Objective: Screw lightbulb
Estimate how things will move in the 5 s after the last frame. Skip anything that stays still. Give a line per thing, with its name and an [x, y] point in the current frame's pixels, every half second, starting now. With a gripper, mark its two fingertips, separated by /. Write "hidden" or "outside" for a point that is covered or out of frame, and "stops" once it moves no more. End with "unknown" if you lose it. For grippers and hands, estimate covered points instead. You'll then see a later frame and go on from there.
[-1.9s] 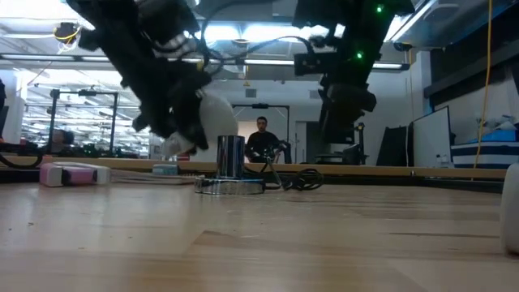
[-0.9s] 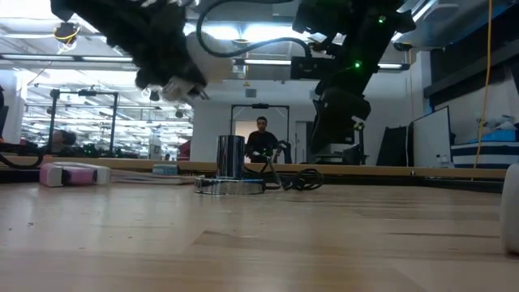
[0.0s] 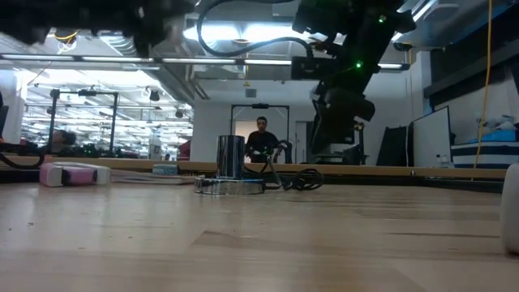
white light bulb: [170, 12] [183, 40] [208, 62] [230, 80] [235, 87] [232, 91] [230, 96] stops
robot's left gripper: [192, 22]/[191, 8] [202, 64]/[203, 53] [243, 83]/[244, 72] [245, 105]/[247, 96] [252, 110]/[254, 101] [248, 115]/[250, 107] [248, 121]/[250, 116] [248, 121]/[250, 115] [248, 121]/[249, 115] [248, 120]/[250, 115] [249, 116]/[251, 110]
robot's right gripper: [313, 152]/[311, 146] [257, 112]/[261, 110] [251, 101]/[257, 98] [252, 101]/[259, 98] [255, 102]/[262, 99] [256, 102]/[263, 99] [261, 78]/[268, 77] [249, 54]/[257, 56] [242, 70]/[250, 72] stops

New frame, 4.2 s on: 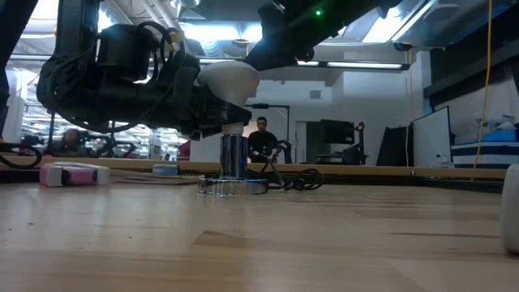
robot's left gripper: [248, 120]/[250, 115] [248, 119]/[250, 113] [248, 116]/[250, 111] [248, 114]/[250, 109] [248, 117]/[249, 112] [247, 120]/[249, 116] [247, 122]/[248, 117] [246, 125]/[247, 121] [245, 130]/[246, 126] stops
robot's right gripper: [242, 71]/[250, 73] [242, 71]/[250, 73] [240, 69]/[248, 71] [240, 67]/[248, 68] [240, 67]/[248, 68] [244, 68]/[252, 69] [244, 68]/[252, 69] [240, 65]/[251, 65] [253, 46]/[261, 46] [266, 63]/[271, 66] [253, 47]/[263, 50]

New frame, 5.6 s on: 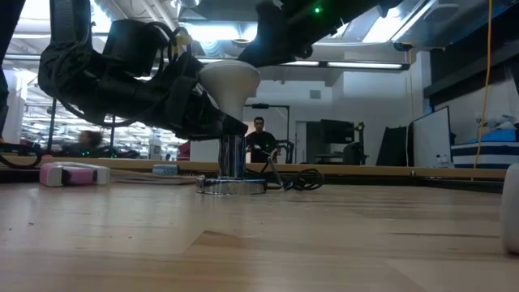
chrome lamp socket: [232, 170] [229, 169] [227, 169] [224, 169] stops
robot's left gripper: [245, 130]/[246, 126] [246, 122]/[248, 116] [246, 120]/[248, 115] [246, 116]/[247, 110] [246, 117]/[247, 112] [245, 116]/[246, 112] [244, 118]/[245, 114] [244, 121]/[245, 117] [244, 121]/[245, 117] [244, 121]/[245, 116] [245, 117]/[245, 112]
robot's right gripper: [238, 66]/[249, 68] [239, 68]/[250, 70] [241, 71]/[251, 73] [242, 73]/[253, 74] [242, 71]/[253, 72] [247, 51]/[256, 52] [256, 82]/[264, 83] [257, 158]/[262, 148] [253, 172]/[263, 164] [258, 175]/[266, 166] [261, 175]/[262, 159]

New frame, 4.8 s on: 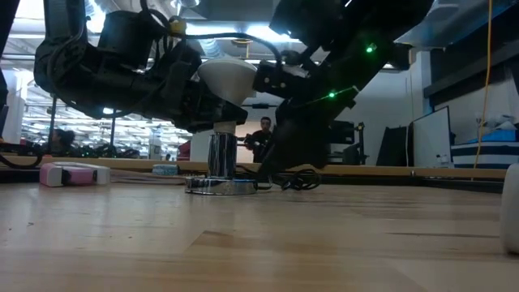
white light bulb: [227, 93] [228, 92] [228, 90] [228, 90] [227, 91] [227, 95] [234, 101] [239, 98] [234, 90] [223, 88] [226, 83]
chrome lamp socket: [221, 169] [221, 169] [221, 169] [223, 169] [224, 169] [219, 169] [210, 169] [207, 169] [207, 169] [212, 169] [212, 169]
robot's left gripper: [244, 120]/[245, 115] [245, 116]/[246, 111] [245, 115]/[246, 110] [245, 114]/[246, 109] [245, 117]/[246, 112] [242, 124]/[244, 120] [241, 128]/[243, 125] [244, 115]/[247, 110] [245, 113]/[247, 109] [245, 113]/[247, 109] [246, 106]/[248, 102]
robot's right gripper: [261, 175]/[263, 160] [258, 177]/[258, 162] [236, 162]/[236, 149] [235, 196]/[235, 180] [244, 196]/[250, 182] [252, 190]/[261, 176] [251, 190]/[259, 176] [264, 151]/[271, 138] [269, 104]/[278, 91] [255, 80]/[265, 68] [240, 60]/[250, 49]

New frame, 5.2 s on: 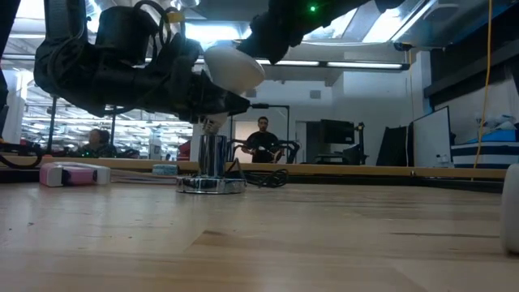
white light bulb: [227, 81] [230, 79] [230, 49] [199, 79] [168, 110] [159, 133] [156, 153] [156, 161] [160, 161] [168, 163] [173, 163]
robot's left gripper: [246, 106]/[248, 101] [254, 96]/[256, 88] [254, 72]/[254, 63] [241, 71]/[235, 56] [178, 141]/[170, 114] [134, 202]/[123, 187] [158, 200]/[144, 189] [165, 194]/[146, 185] [170, 194]/[149, 186] [175, 185]/[155, 177] [179, 179]/[159, 170]
robot's right gripper: [233, 53]/[243, 44] [228, 47]/[238, 39] [244, 37]/[254, 28] [270, 39]/[276, 29] [273, 45]/[278, 35] [273, 45]/[278, 35] [272, 46]/[276, 36] [271, 48]/[275, 39] [279, 61]/[281, 52] stops

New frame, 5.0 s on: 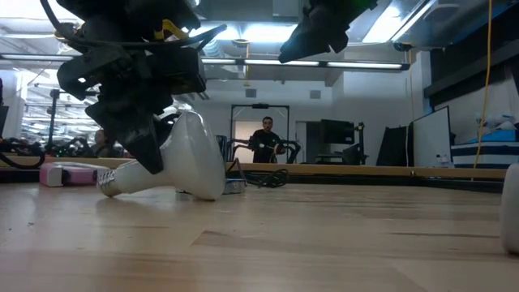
white light bulb: [173, 163] [173, 163] [180, 162] [182, 161] [218, 130] [237, 109] [241, 70] [224, 52] [208, 55] [232, 84] [224, 90]
robot's left gripper: [179, 179]/[159, 170] [178, 178]/[159, 171] [176, 177]/[162, 172] [177, 177]/[161, 173] [213, 150]/[203, 139] [229, 141]/[224, 129] [238, 70]/[238, 56] [219, 71]/[221, 56] [212, 72]/[213, 60] [237, 98]/[240, 88] [227, 107]/[229, 97]
robot's right gripper: [279, 61]/[281, 52] [279, 61]/[281, 52] [279, 61]/[281, 52] [279, 61]/[281, 52] [279, 61]/[281, 52] [280, 61]/[281, 52] [279, 60]/[281, 52] [278, 60]/[281, 52] [247, 84]/[256, 77] [247, 99]/[259, 92] [251, 98]/[264, 90]

